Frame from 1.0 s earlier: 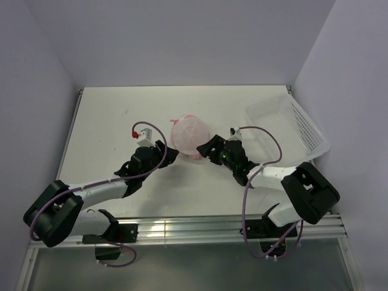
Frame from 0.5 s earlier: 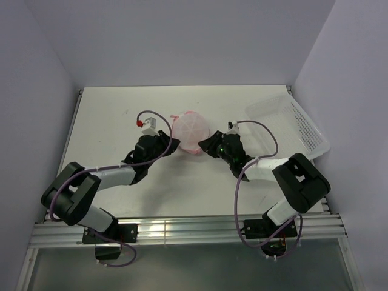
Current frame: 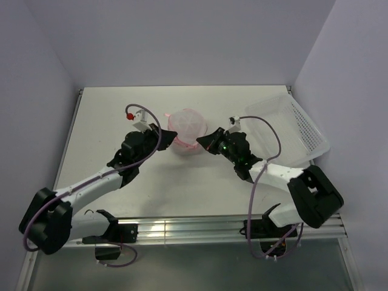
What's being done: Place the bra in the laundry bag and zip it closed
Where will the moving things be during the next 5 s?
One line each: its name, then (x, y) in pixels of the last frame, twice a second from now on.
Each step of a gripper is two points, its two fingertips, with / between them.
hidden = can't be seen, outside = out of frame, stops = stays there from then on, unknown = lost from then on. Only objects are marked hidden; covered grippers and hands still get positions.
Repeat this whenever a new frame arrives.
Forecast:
pink-trimmed mesh laundry bag: (187, 132) (189, 140) (186, 140) (186, 140) (187, 140) (188, 141) (188, 142) (186, 144) (179, 147) (190, 148) (186, 151)
robot's left gripper: (175, 132)/(175, 132) (171, 133)/(178, 131) (187, 165)/(190, 165) (191, 161)/(197, 160) (190, 155)/(196, 155) (193, 153)/(194, 153) (192, 154)/(192, 154) (167, 155)/(167, 155) (165, 158)/(165, 158) (182, 160)/(182, 160) (185, 160)/(185, 160)
robot's right gripper: (198, 139)/(198, 139) (195, 147)/(195, 147) (195, 148)/(195, 148) (195, 148)/(195, 148) (195, 148)/(195, 148) (195, 148)/(195, 148) (196, 148)/(196, 148) (202, 148)/(202, 148) (198, 142)/(211, 145) (191, 156)/(201, 160) (192, 154)/(194, 155)

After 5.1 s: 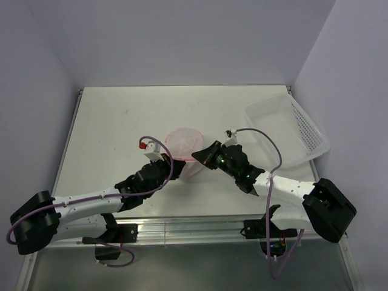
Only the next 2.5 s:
pink-trimmed mesh laundry bag: (185, 152) (188, 153) (197, 149) (202, 146) stops
robot's left gripper: (184, 161)/(184, 161) (168, 157)/(168, 157) (159, 157)/(164, 156) (135, 147)/(150, 143) (123, 148)/(139, 144) (115, 154)/(130, 150)
robot's right gripper: (193, 154)/(193, 154) (201, 148)/(201, 148) (201, 147)/(201, 147) (207, 143)/(220, 148) (226, 141)/(240, 144) (252, 141)/(267, 144)

